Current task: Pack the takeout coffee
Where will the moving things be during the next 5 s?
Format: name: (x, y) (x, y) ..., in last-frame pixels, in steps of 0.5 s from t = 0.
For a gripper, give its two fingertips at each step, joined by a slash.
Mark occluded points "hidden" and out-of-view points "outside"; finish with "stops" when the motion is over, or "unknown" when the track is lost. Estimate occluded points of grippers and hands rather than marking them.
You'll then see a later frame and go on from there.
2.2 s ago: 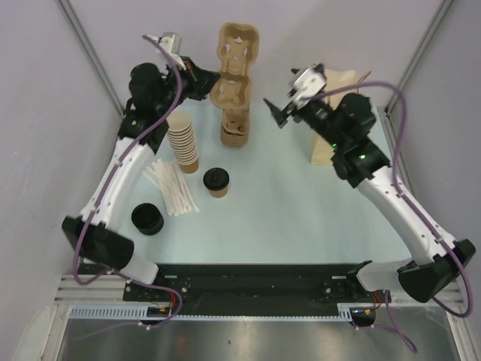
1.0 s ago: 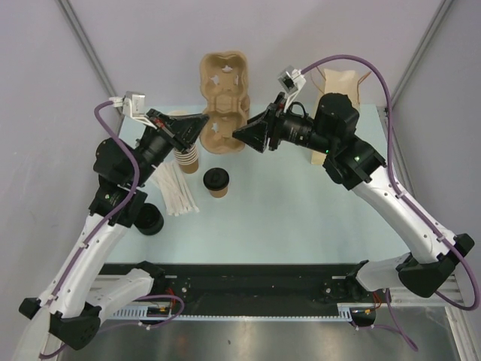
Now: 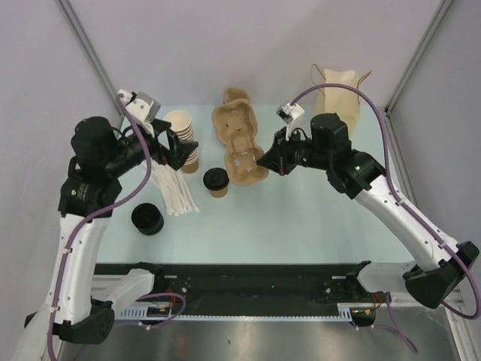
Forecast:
brown pulp cup carrier: (239, 142) (235, 156) (232, 160) (228, 163) (230, 172) (231, 176) (230, 177) (228, 174) (226, 174) (219, 176) (216, 181)
paper bag with handles: (334, 117) (334, 117) (334, 117) (334, 117) (334, 117) (334, 117) (334, 117) (318, 139) (286, 176) (280, 184) (279, 187)
robot's left gripper: (173, 124)/(197, 141) (201, 121)/(214, 139) (208, 124)/(214, 133) (212, 131)/(212, 131) (214, 140)/(214, 140) (214, 145)/(214, 145) (213, 145)/(213, 145) (210, 143)/(210, 143) (208, 142)/(208, 142) (200, 144)/(200, 144) (195, 151)/(195, 151)
robot's right gripper: (258, 161)/(258, 161) (255, 173)/(255, 173) (254, 175)/(254, 175) (268, 166)/(282, 152) (324, 125)/(343, 105) (325, 125)/(338, 105) (329, 127)/(335, 116) (317, 124)/(317, 124) (285, 179)/(285, 179) (273, 171)/(281, 142) (270, 120)/(279, 96)

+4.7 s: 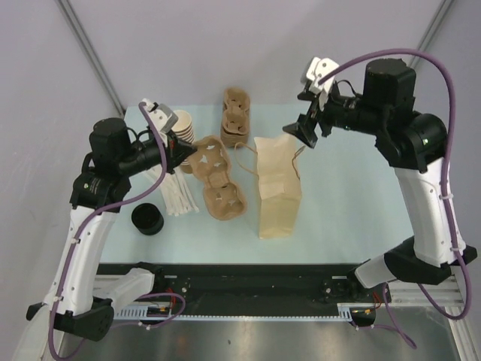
brown pulp cup carrier: (216, 178) (215, 183) (215, 186) (219, 161) (230, 144) (247, 145) (258, 150) (265, 166) (268, 177) (268, 181) (269, 182)
paper bag with handles: (279, 187) (279, 187) (279, 187) (270, 179) (261, 173) (263, 174) (267, 176) (267, 174) (268, 172) (269, 172) (269, 176)
robot's left gripper: (196, 147)/(196, 147) (195, 152)/(195, 152) (196, 153)/(196, 153) (178, 112)/(178, 112) (201, 119)/(201, 119) (231, 131)/(231, 131) (238, 134)/(238, 134) (252, 151)/(252, 151) (255, 154)/(255, 154) (263, 154)/(263, 154) (262, 148)/(262, 148)
robot's right gripper: (282, 127)/(294, 99) (273, 136)/(277, 115) (278, 151)/(279, 135) (274, 134)/(274, 134) (271, 133)/(271, 133) (272, 137)/(272, 137) (272, 138)/(272, 138) (273, 136)/(273, 136) (272, 139)/(272, 139) (270, 140)/(270, 140) (278, 139)/(278, 139)

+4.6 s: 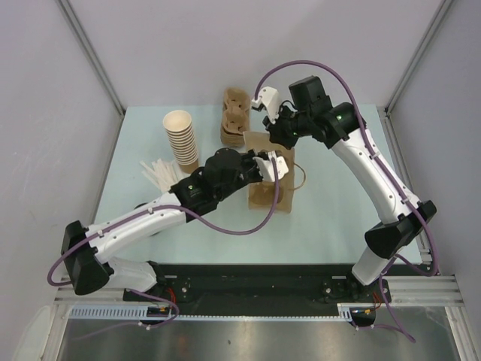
brown pulp cup carrier: (268, 182) (269, 182) (267, 181) (263, 175) (265, 171) (267, 168) (269, 167) hidden hidden (273, 191) (281, 189)
paper bag with handles: (270, 172) (269, 178) (267, 177) (263, 165) (260, 160) (263, 160) (267, 162) (279, 172) (279, 181) (278, 191) (284, 183)
robot's left gripper: (263, 154)/(263, 154) (261, 147)/(261, 147) (268, 155)/(268, 155) (261, 148)/(261, 148) (262, 138)/(265, 147) (259, 120)/(267, 138) (248, 102)/(261, 126) (238, 124)/(254, 145) (229, 156)/(243, 174) (221, 150)/(235, 172) (230, 149)/(244, 168)
robot's right gripper: (272, 139)/(272, 139) (276, 144)/(276, 144) (275, 148)/(275, 148) (273, 139)/(273, 139) (276, 135)/(276, 135) (279, 136)/(279, 136) (290, 136)/(290, 136) (304, 151)/(304, 151) (301, 168)/(301, 168) (308, 167)/(308, 167) (314, 165)/(314, 165)

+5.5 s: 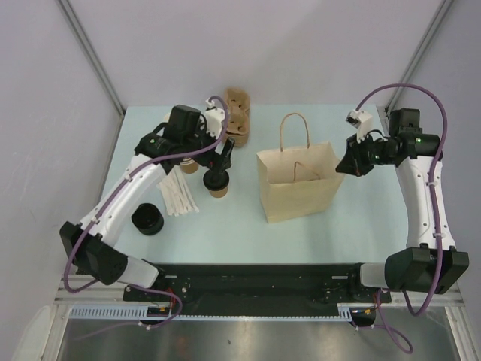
paper bag with handles: (298, 182) (298, 182) (295, 184) (293, 184) (293, 184) (292, 183) (292, 183) (292, 182) (289, 181) (286, 183) (284, 187)
coffee cup with black lid: (216, 182) (216, 182) (216, 182) (216, 182) (216, 182) (217, 182) (218, 183) (222, 156) (235, 111) (277, 152) (278, 179)
robot's left gripper: (209, 151)/(230, 164) (205, 161)/(225, 174) (208, 166)/(226, 181) (209, 165)/(226, 179) (209, 168)/(225, 182) (209, 170)/(225, 183) (211, 172)/(225, 182) (214, 160)/(229, 172) (217, 96)/(234, 116) (265, 135)/(273, 161) (269, 163)/(276, 184)
robot's right gripper: (336, 169)/(336, 169) (336, 171)/(336, 171) (330, 173)/(330, 173) (331, 172)/(331, 172) (331, 170)/(331, 170) (331, 168)/(331, 168) (332, 167)/(332, 167) (330, 166)/(330, 166) (326, 165)/(326, 165) (321, 166)/(321, 166) (320, 176)/(320, 176)

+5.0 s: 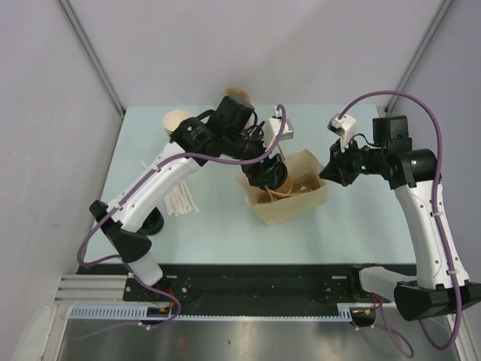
brown pulp cup carrier: (287, 194) (289, 197) (289, 198) (286, 197) (285, 199) (287, 202) (288, 204) (289, 203) (283, 200) (272, 208) (271, 205)
paper bag with handles: (284, 187) (287, 192) (288, 191) (284, 190) (283, 192) (285, 195) (287, 196) (289, 195) (281, 192) (267, 205) (265, 202)
robot's left gripper: (269, 161)/(276, 183) (279, 169)/(283, 193) (276, 164)/(278, 191) (280, 161)/(277, 188) (283, 178)/(276, 202) (273, 181)/(270, 204) (276, 184)/(272, 208) (278, 185)/(273, 208) (272, 181)/(269, 205) (258, 189)/(257, 213) (254, 186)/(256, 210)
robot's right gripper: (320, 174)/(320, 174) (318, 188)/(318, 188) (321, 182)/(321, 182) (314, 183)/(314, 183) (313, 185)/(313, 185) (313, 204)/(324, 190) (304, 171)/(317, 152) (299, 175)/(306, 159) (298, 157)/(298, 157) (289, 186)/(289, 186) (289, 184)/(289, 184)

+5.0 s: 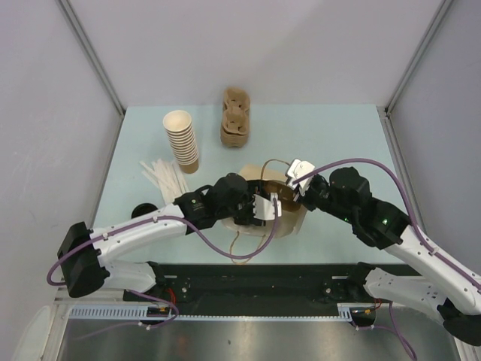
paper bag with handles: (265, 202) (265, 202) (268, 198) (270, 193) (275, 186) (277, 183) (277, 183) (276, 183) (274, 182) stops
robot's left gripper: (254, 186)/(256, 210) (250, 181)/(252, 203) (251, 181)/(253, 203) (255, 178)/(256, 200) (260, 173)/(260, 194) (262, 171)/(262, 191) (263, 171)/(263, 191) (261, 168)/(262, 192) (259, 168)/(261, 192) (259, 162)/(262, 187) (263, 151)/(266, 178)
robot's right gripper: (289, 184)/(289, 184) (286, 186)/(286, 186) (287, 185)/(287, 185) (290, 179)/(290, 179) (295, 169)/(295, 169) (297, 165)/(297, 165) (297, 163)/(297, 163) (297, 162)/(297, 162) stops

